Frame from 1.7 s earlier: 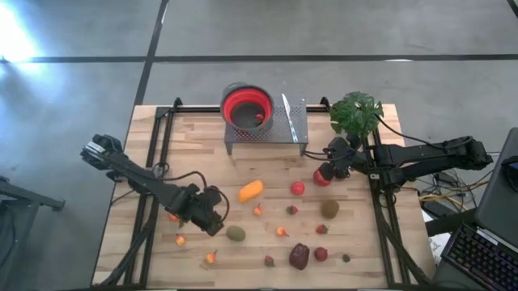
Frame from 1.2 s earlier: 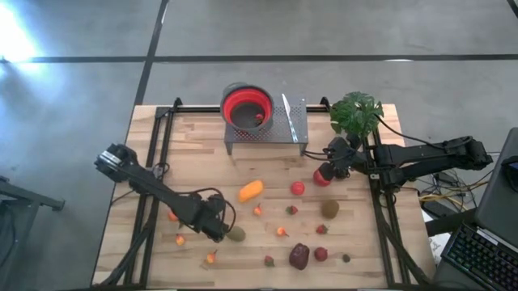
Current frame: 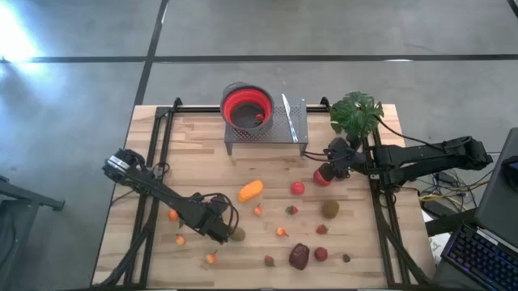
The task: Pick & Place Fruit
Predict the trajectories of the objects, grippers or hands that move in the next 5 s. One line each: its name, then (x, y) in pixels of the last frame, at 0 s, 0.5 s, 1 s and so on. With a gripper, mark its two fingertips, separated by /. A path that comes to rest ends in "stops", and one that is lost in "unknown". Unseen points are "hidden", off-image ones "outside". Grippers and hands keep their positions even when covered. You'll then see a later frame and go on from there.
dark blackberry: hidden hidden (223, 180) (238, 138) (247, 96) hidden hidden hidden hidden (251, 112) (251, 112)
robot's left gripper: (211, 214)/(215, 219) (210, 213)/(214, 218) (225, 185)/(229, 190) (243, 125)/(248, 131) (246, 92)/(251, 97) (247, 94)/(252, 99) (247, 100)/(252, 104) (245, 103)/(250, 107) (243, 102)/(250, 109) (225, 112)/(230, 122) (216, 172)/(216, 184)

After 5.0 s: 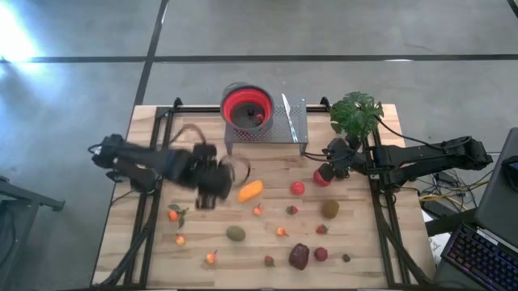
small orange with leaves: (176, 215) hidden hidden hidden hidden hidden hidden hidden hidden (219, 193) (240, 159)
robot's left gripper: (216, 172)/(216, 184) (189, 201)/(188, 211) (171, 211)/(170, 221) (168, 211)/(165, 221) (175, 209)/(169, 221) (175, 209)/(169, 220) (179, 212)/(174, 221) (183, 216)/(178, 224) (191, 216)/(188, 223) (212, 194)/(211, 201) (240, 152)/(242, 160)

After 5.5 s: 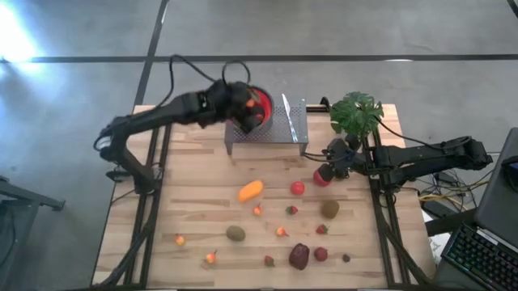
robot's left gripper: (244, 100)/(249, 106) (244, 102)/(248, 108) (249, 107)/(253, 113) (250, 100)/(256, 110) (240, 112)/(244, 124) (232, 169)/(233, 182) (206, 213)/(206, 226) (193, 233)/(196, 245) (179, 236)/(186, 245) stops

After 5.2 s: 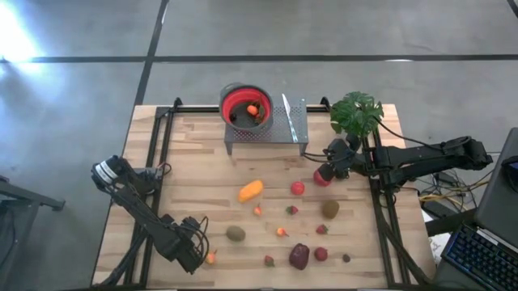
yellow-red cherry: hidden hidden hidden hidden hidden hidden (257, 94) (255, 101) (252, 105) (247, 115) (242, 124)
robot's left gripper: (176, 236)/(183, 244) (177, 236)/(182, 242) (192, 225)/(196, 231) (211, 201)/(214, 208) (240, 166)/(243, 172) (257, 113)/(260, 121) (255, 90)/(260, 96) (252, 98)/(257, 104) (249, 103)/(254, 109) (249, 103)/(254, 109) (247, 95)/(253, 104)

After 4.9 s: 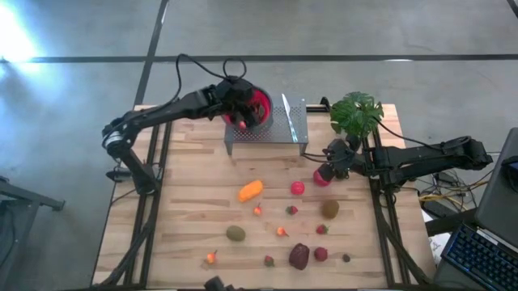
yellow-red cherry: (210, 258) (210, 258) (210, 258) (210, 258) (210, 258) hidden (224, 264) (221, 263) (220, 263) stops
robot's left gripper: (249, 96)/(255, 105) (235, 118)/(240, 129) (228, 185)/(230, 198) (214, 247)/(215, 260) (209, 253)/(212, 266) (209, 256)/(211, 267) (210, 254)/(212, 266) (208, 254)/(210, 271) (215, 252)/(218, 269) (219, 254)/(222, 271) (216, 250)/(220, 266)

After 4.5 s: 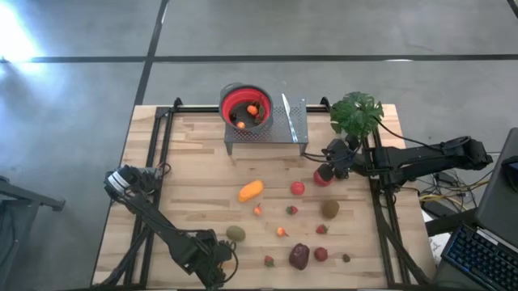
yellow-red cherry: (219, 264) (218, 260) (217, 260) hidden hidden (240, 143) (247, 103) (246, 99) (248, 104) hidden hidden
robot's left gripper: (219, 254)/(222, 271) (216, 250)/(220, 266) (216, 250)/(219, 261) (215, 247)/(216, 254) (229, 207)/(233, 215) (240, 134)/(245, 140) (242, 94)/(246, 98) (244, 98)/(249, 102) (244, 103)/(249, 108) (244, 101)/(250, 107) (242, 96)/(249, 105)

